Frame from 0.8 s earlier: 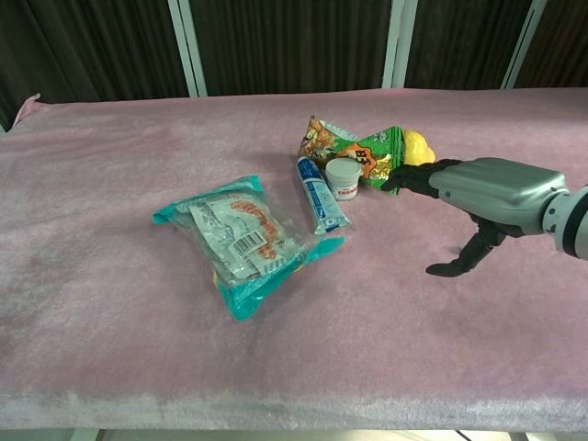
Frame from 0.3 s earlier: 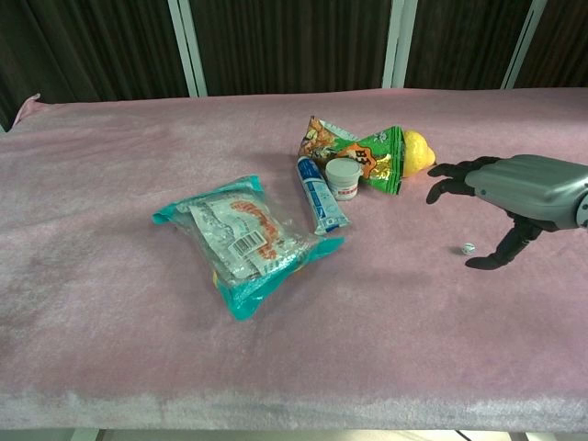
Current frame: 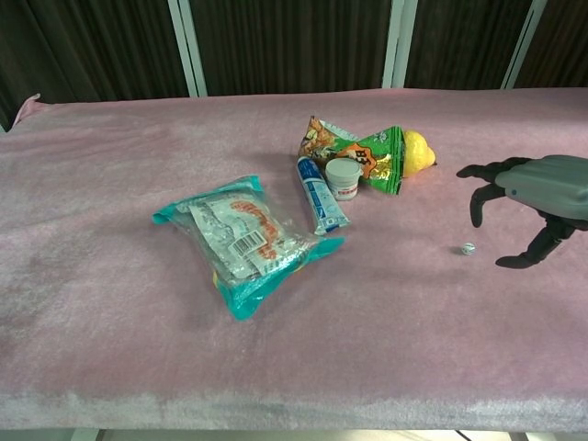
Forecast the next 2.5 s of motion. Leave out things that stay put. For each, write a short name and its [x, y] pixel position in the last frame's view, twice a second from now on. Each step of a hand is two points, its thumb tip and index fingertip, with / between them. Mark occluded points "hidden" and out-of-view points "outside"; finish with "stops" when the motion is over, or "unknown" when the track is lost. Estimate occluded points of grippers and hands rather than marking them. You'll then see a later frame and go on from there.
small white die: [469, 249] [469, 249] [470, 250] [458, 217] [452, 212] [469, 298]
five-fingered robot hand: [498, 263]/[477, 225] [472, 258]/[465, 237] [466, 256]/[469, 244] [456, 215]/[453, 202] [465, 176]/[454, 142] [534, 153]/[508, 39]

